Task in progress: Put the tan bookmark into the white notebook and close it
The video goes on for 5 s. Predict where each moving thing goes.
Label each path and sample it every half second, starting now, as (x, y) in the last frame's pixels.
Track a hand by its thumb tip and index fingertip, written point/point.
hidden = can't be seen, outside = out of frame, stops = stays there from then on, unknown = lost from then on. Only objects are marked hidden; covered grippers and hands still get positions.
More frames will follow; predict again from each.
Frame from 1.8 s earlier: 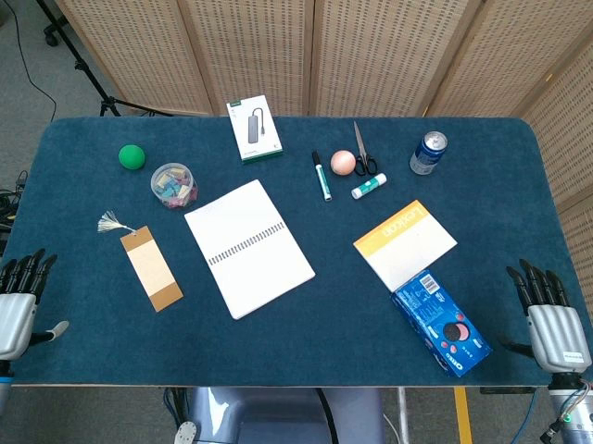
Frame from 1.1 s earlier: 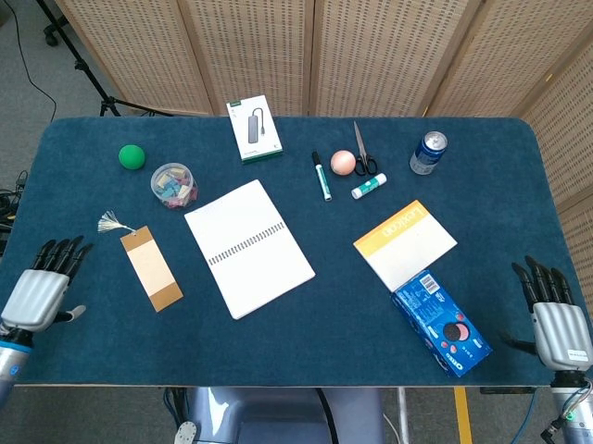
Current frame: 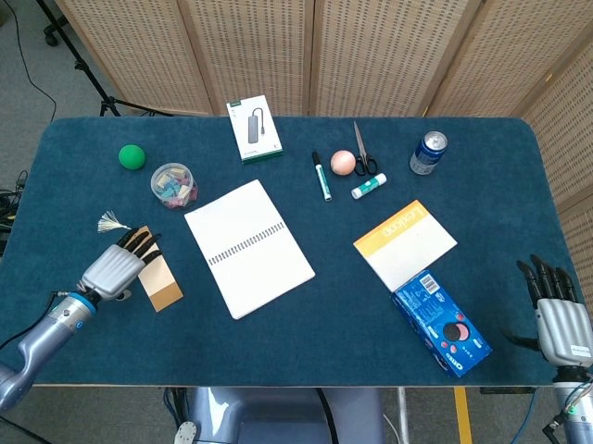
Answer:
tan bookmark with tassel: (151, 268) (151, 268) (151, 268) (146, 271) (165, 259) (189, 247) (216, 240) (236, 239) (243, 245) (250, 245) (253, 244)
left robot hand: (130, 293)/(160, 253) (142, 295)/(174, 258) (143, 296)/(173, 260) (141, 297)/(167, 265) (167, 281)/(184, 248) (195, 266)/(206, 234) (227, 254)/(229, 225) (253, 250)/(246, 223) (263, 253)/(251, 230) (272, 254)/(259, 232) (284, 255)/(259, 216)
right robot hand: (504, 333)/(518, 262) (507, 332)/(520, 261) (507, 331)/(522, 261) (506, 332)/(522, 262) (507, 334)/(522, 263) stops

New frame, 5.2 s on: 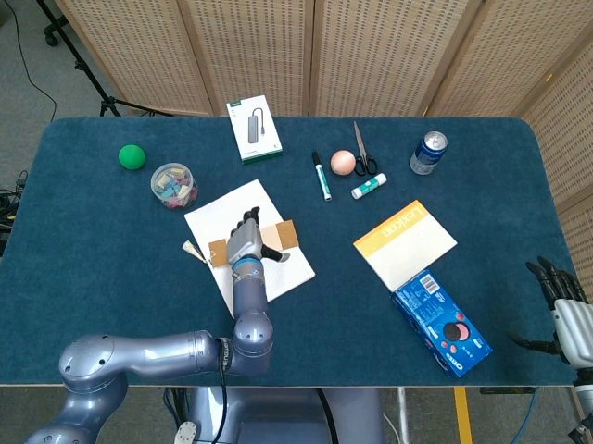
tan bookmark with tassel: (254, 243) (254, 243) (254, 243) (254, 243) (254, 242) (256, 242) (257, 243) (257, 243) (257, 244) (260, 247) (264, 253)
left robot hand: (288, 255)/(258, 208) (269, 260)/(258, 203) (246, 300)/(254, 243) (233, 302)/(242, 246) (231, 306)/(241, 251) (233, 313)/(245, 259) (240, 306)/(251, 251) (254, 299)/(263, 244) (263, 304)/(272, 250) (267, 311)/(276, 258) (268, 319)/(281, 266)
right robot hand: (510, 337)/(526, 264) (508, 338)/(522, 264) (506, 341)/(518, 265) stops

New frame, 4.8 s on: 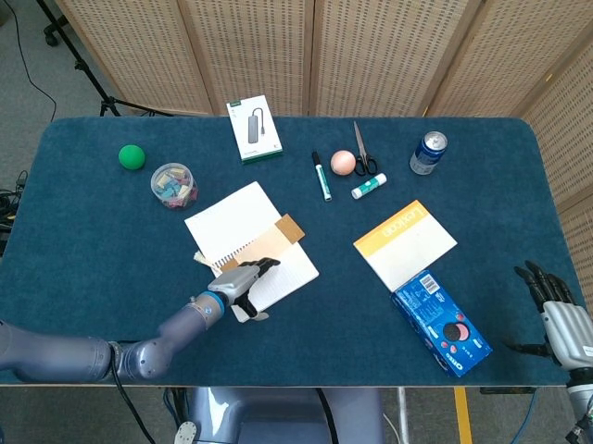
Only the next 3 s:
left robot hand: (268, 315)/(280, 263) (268, 327)/(284, 274) (259, 331)/(280, 279) (254, 327)/(275, 276) (249, 324)/(270, 273) (247, 321)/(268, 269) (246, 318)/(267, 265)

